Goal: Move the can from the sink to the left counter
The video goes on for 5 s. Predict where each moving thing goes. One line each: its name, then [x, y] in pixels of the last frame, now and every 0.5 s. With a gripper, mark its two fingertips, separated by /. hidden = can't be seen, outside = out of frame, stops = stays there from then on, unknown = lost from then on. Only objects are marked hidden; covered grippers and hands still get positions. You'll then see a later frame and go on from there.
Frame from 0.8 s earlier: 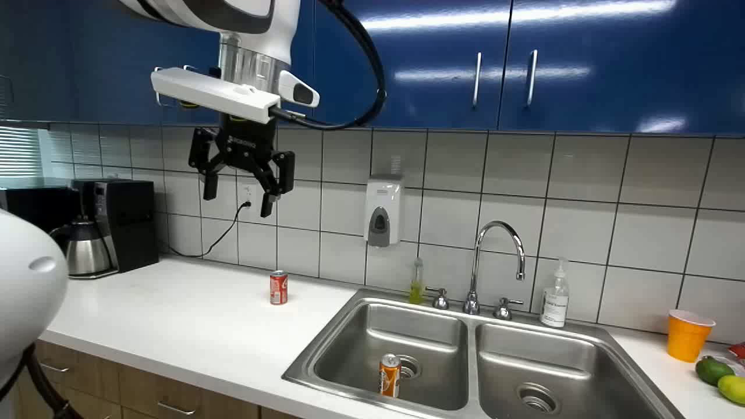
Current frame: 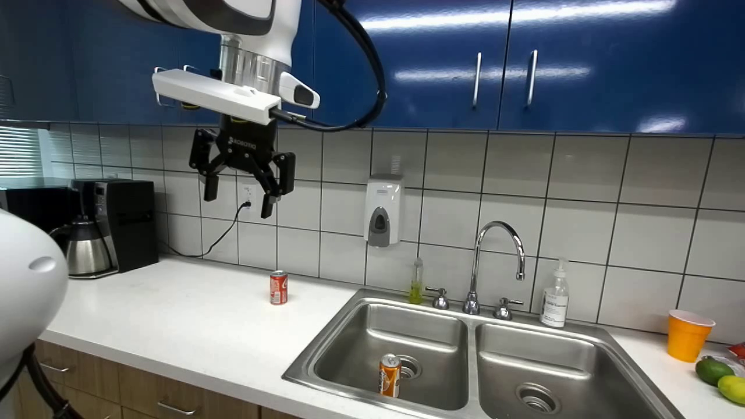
gripper: [267, 216]/[214, 202] [297, 239]/[249, 225] [341, 286]/[299, 273] [370, 315]/[332, 302] [389, 338]/[353, 327] [406, 352]/[371, 343] [411, 364]/[377, 356] [408, 371]/[374, 364] [409, 375]/[376, 369] [408, 374]/[376, 368] [405, 371]/[378, 366]

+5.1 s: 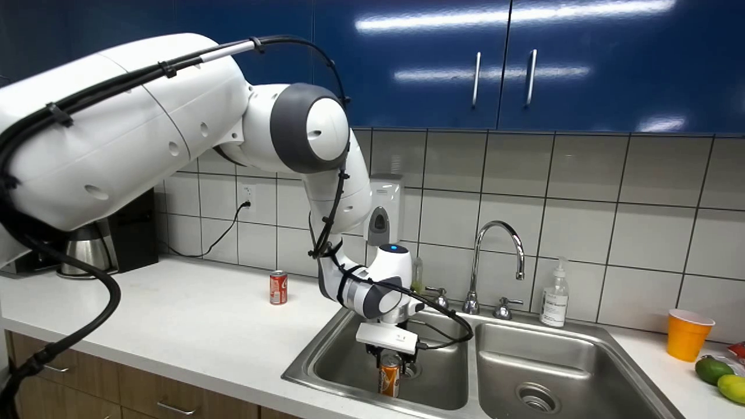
orange soda can: [389, 377] [388, 372] [383, 352] [371, 323] [341, 298] [287, 296] [262, 306] [259, 319] [261, 336] stops
gripper: [404, 371]/[379, 366] [401, 370]/[380, 366] [396, 350]/[375, 347] [386, 314]/[364, 311] [357, 286]/[334, 285] [301, 285]/[277, 285] [271, 295]/[246, 296] [272, 308]/[248, 309] [275, 323]/[251, 325] [281, 322]/[249, 325] [285, 315]/[249, 318]

